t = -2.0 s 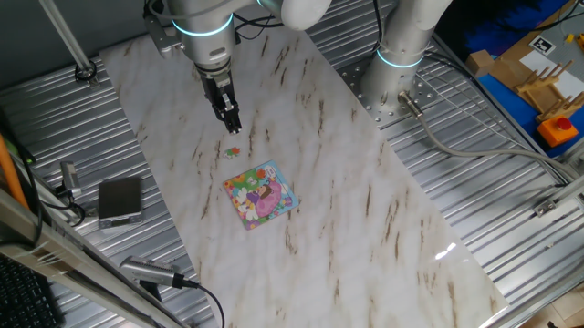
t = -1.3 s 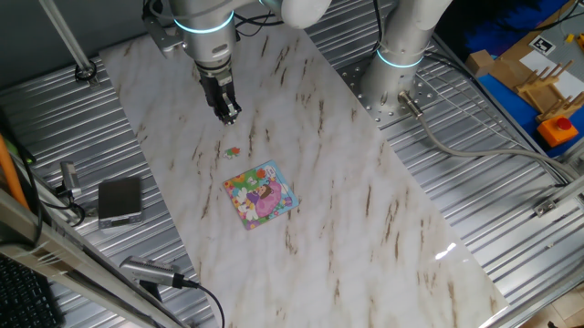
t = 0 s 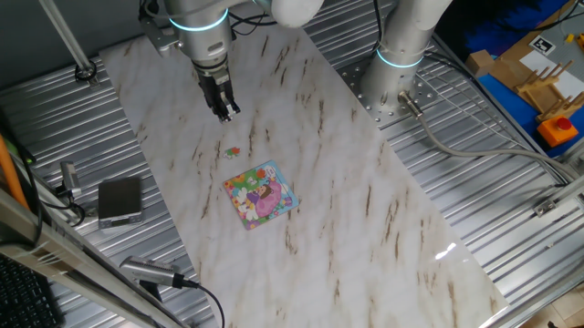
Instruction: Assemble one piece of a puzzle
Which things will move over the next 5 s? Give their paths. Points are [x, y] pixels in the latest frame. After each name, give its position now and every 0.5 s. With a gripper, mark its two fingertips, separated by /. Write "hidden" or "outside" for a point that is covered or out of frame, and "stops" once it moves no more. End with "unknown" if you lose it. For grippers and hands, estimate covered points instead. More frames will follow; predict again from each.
gripper: [225, 123]/[225, 123] [221, 126]/[221, 126] [217, 128]/[217, 128] [216, 132]/[216, 132] [214, 135]/[214, 135] [214, 137]/[214, 137] [215, 137]/[215, 137] [214, 137]/[214, 137] [214, 137]/[214, 137] [215, 138]/[215, 138] [218, 140]/[218, 140]

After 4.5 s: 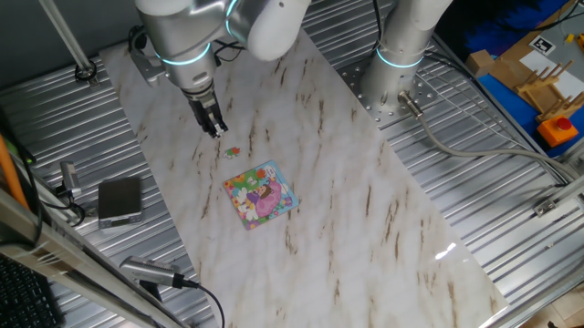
gripper: [215, 138]/[215, 138] [218, 141]/[218, 141] [221, 145]/[221, 145] [221, 148]/[221, 148] [222, 149]/[222, 149] [223, 150]/[223, 150] [223, 150]/[223, 150] [223, 150]/[223, 150] [225, 152]/[222, 148] stops

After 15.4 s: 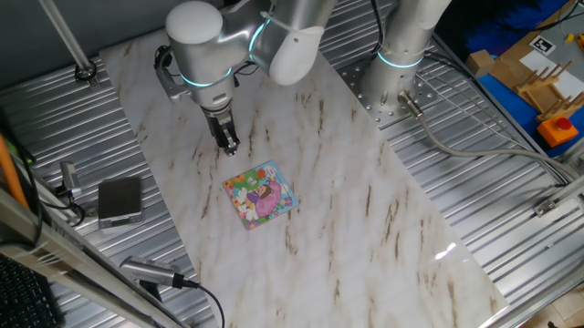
small green and red puzzle piece: [231, 149] [232, 148] [232, 148] [233, 161] [239, 170] [244, 173] [246, 174] [247, 174] [249, 174] [254, 175] [256, 177]
gripper: [229, 154]/[225, 147] [230, 153]/[225, 146] [230, 153]/[225, 147] [231, 165]/[226, 159] [236, 175]/[232, 168] [242, 179]/[238, 172] [243, 180]/[238, 173] [243, 179]/[238, 173] [246, 181]/[241, 174] [250, 182]/[245, 175] [253, 182]/[249, 175]

